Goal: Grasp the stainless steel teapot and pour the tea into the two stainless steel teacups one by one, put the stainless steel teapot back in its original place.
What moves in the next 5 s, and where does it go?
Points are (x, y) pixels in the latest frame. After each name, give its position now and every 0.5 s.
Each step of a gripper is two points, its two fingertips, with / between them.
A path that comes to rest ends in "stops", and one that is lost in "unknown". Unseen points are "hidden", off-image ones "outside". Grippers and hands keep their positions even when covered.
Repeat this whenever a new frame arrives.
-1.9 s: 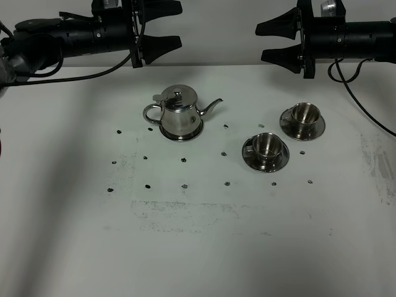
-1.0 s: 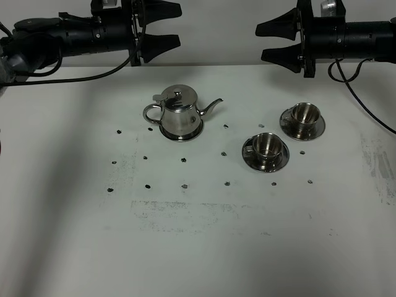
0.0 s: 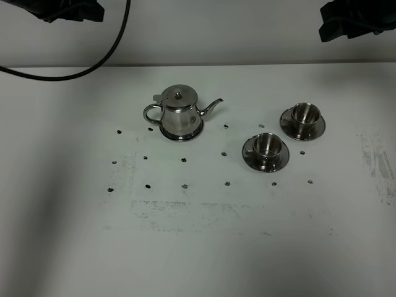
left gripper: (103, 16)/(85, 15) (81, 18)/(85, 8) (86, 59)/(96, 42) (84, 85)/(98, 67) (84, 97)/(95, 79) (88, 93)/(99, 83) (85, 90)/(95, 82) (85, 91)/(96, 81) (89, 90)/(101, 80) (94, 89)/(108, 78) (115, 97)/(130, 87)
right gripper: (321, 36)/(322, 14) (381, 66)/(371, 53) outside outside outside outside outside outside outside outside outside

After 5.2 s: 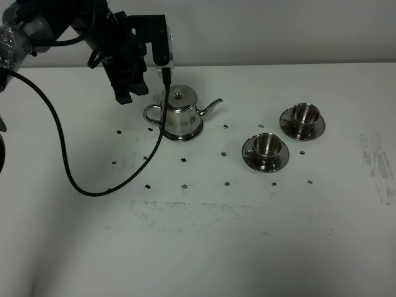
stainless steel teapot: (181, 112) (181, 112) (181, 112) (181, 112) (181, 112) (181, 112) (183, 110) (185, 108) (187, 105) (186, 94) (184, 84)
left gripper: (126, 102)/(142, 93) (135, 113)/(149, 107) (139, 118)/(152, 111) (142, 121)/(156, 114) (147, 121)/(161, 114) (149, 123)/(161, 115) (153, 120)/(162, 114) (156, 116)/(163, 111) (159, 112)/(163, 108) (155, 101)/(160, 97) (152, 89)/(157, 85)

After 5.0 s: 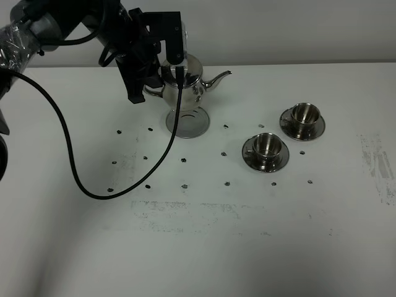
stainless steel teapot: (184, 83) (222, 79) (241, 86) (246, 85) (251, 84) (254, 83) (256, 82) (263, 77) (263, 77) (262, 76) (262, 72)
left gripper: (152, 88)/(157, 84) (191, 84)/(194, 79) (212, 87)/(214, 83) (217, 84)/(220, 80) (223, 81)/(226, 77) (228, 78)/(231, 74) (231, 75)/(235, 71) (239, 69)/(242, 64) (240, 68)/(243, 64) (240, 67)/(243, 62) (240, 63)/(243, 58)

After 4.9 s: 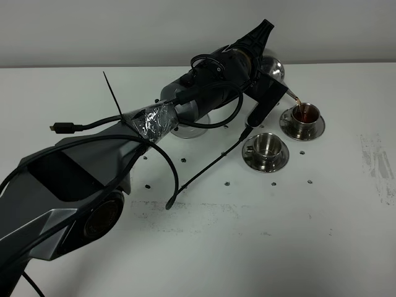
stainless steel teapot: (262, 73) (262, 71) (265, 67) (264, 70) (263, 77) (262, 81) (258, 74) (248, 84) (245, 99) (235, 83) (200, 100)
left gripper: (240, 63)/(243, 59) (241, 61)/(244, 56) (244, 58)/(247, 54) (243, 60)/(246, 55) (239, 70)/(241, 66) (236, 80)/(237, 76) (236, 85)/(234, 80) (229, 100)/(225, 95) (227, 117)/(223, 112) (211, 95)/(208, 90) (168, 97)/(171, 92)

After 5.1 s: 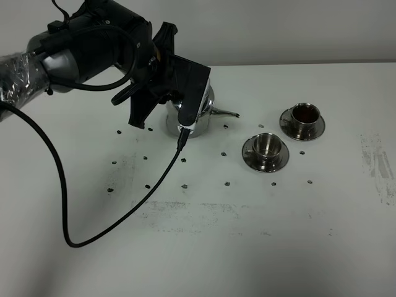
stainless steel teapot: (193, 104) (210, 106) (220, 105) (223, 104) (224, 103) (227, 101) (230, 99) (232, 99) (236, 96) (238, 92) (240, 91)
left gripper: (161, 99)/(164, 94) (181, 95)/(185, 91) (194, 91)/(198, 87) (198, 88)/(202, 84) (201, 87)/(204, 82) (205, 84)/(209, 80) (210, 81)/(213, 77) (213, 80)/(217, 76) (217, 76)/(222, 72) (221, 73)/(225, 69) (222, 72)/(226, 69)

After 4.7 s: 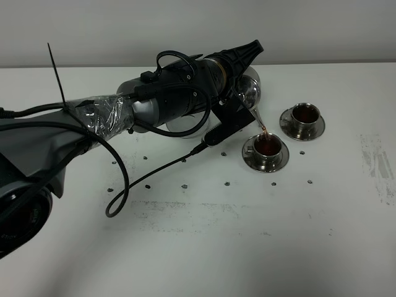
stainless steel teapot: (239, 91) (240, 91) (237, 100) (233, 109) (244, 140) (259, 174) (245, 153) (217, 101) (192, 90) (187, 98) (187, 104)
left gripper: (222, 72)/(226, 69) (222, 72)/(226, 69) (215, 84)/(219, 79) (202, 104)/(204, 99) (211, 148)/(211, 142) (229, 183)/(228, 176) (217, 165)/(214, 158) (193, 117)/(189, 112) (174, 109)/(169, 106) (169, 116)/(164, 112) (170, 121)/(165, 118)

